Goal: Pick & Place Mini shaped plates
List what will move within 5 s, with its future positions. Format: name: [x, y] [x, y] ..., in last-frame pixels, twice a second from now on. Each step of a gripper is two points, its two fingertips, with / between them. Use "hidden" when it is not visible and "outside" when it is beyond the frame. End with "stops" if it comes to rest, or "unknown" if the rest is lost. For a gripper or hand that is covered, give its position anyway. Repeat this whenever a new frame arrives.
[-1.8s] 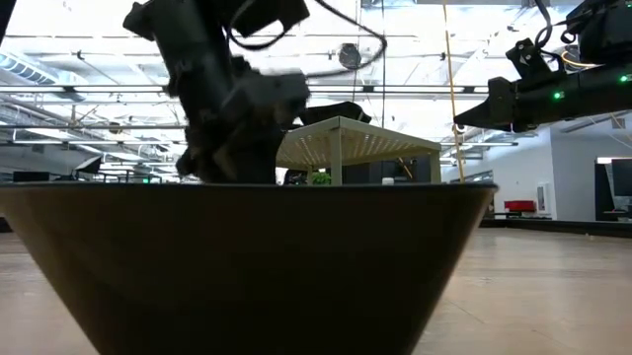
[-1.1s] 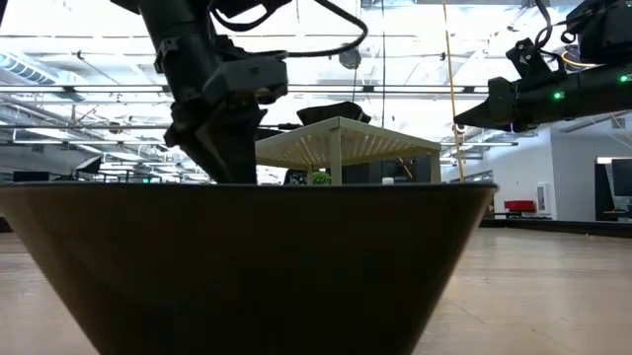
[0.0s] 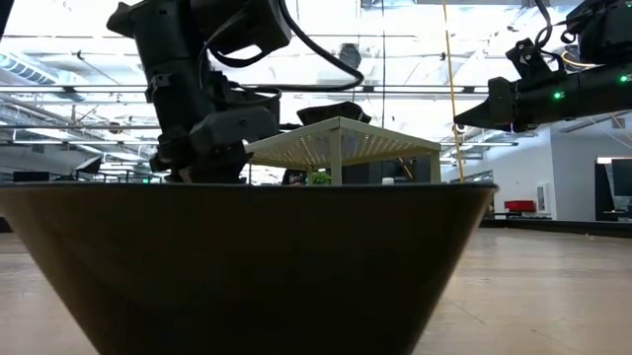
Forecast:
black mini plate: hidden hidden hidden [332, 79] [333, 96] [334, 113] stops
black mini plate: [249, 268] [249, 268] [249, 268] [249, 268] [249, 268] [249, 268] [249, 268] [308, 263] [258, 261] [286, 200] [315, 139]
robot's left gripper: [225, 231]/[232, 231] [241, 205]/[241, 205] [313, 41]/[314, 40] [312, 93]/[313, 93] [312, 104]/[316, 102] [320, 67]/[332, 39] [268, 161]/[268, 116] [264, 251]/[264, 240] [284, 234]/[284, 232] [349, 11]/[349, 10] [313, 66]/[314, 65]

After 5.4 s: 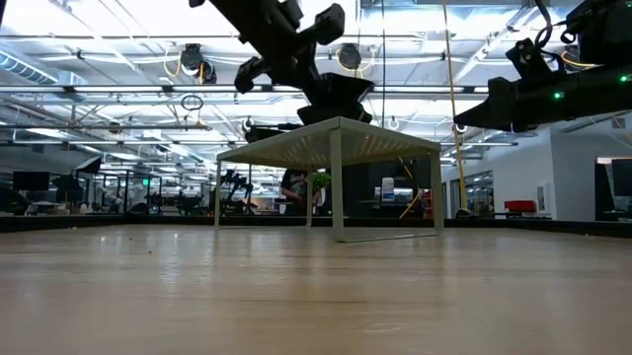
black mini plate: [338, 91] [342, 104] [337, 110] stops
robot's left gripper: [319, 89]/[321, 88] [322, 91]/[331, 85] [277, 22]/[295, 1] [186, 33]/[190, 13] [176, 93]/[175, 71] [166, 95]/[156, 77] [166, 100]/[155, 83] stops

